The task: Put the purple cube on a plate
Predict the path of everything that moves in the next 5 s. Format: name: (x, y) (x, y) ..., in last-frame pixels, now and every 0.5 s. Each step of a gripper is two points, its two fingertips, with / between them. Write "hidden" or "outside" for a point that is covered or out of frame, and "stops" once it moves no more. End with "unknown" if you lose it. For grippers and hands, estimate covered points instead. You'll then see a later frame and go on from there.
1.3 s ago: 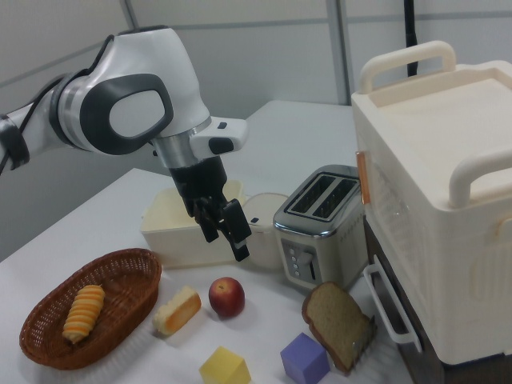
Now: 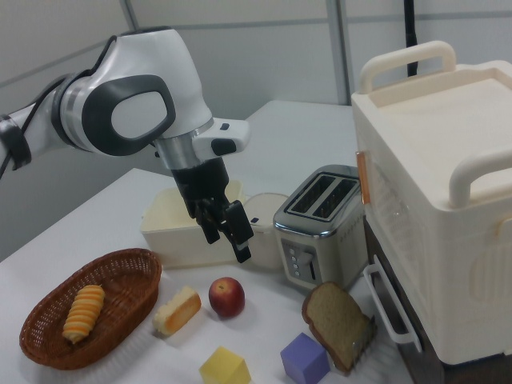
gripper: (244, 259)/(216, 242) (244, 259)/(216, 242) (244, 259)/(216, 242) (240, 261)/(211, 244) (237, 274)/(209, 257) (267, 294)/(241, 275) (303, 356)/(274, 338) (315, 366)/(284, 349) stops

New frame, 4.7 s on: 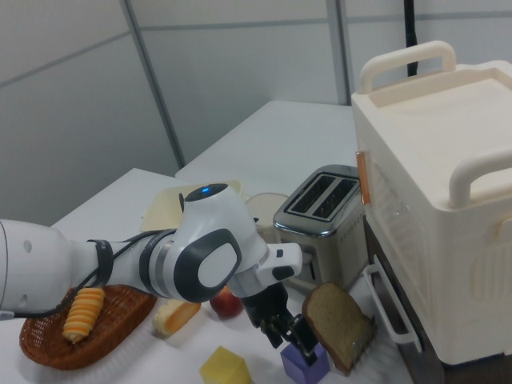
gripper: (312, 361)/(281, 345) (316, 368)/(286, 353) (314, 368)/(294, 358) (310, 368)/(291, 356) outside outside outside outside outside (302, 304)/(276, 273) (230, 249)/(203, 223)

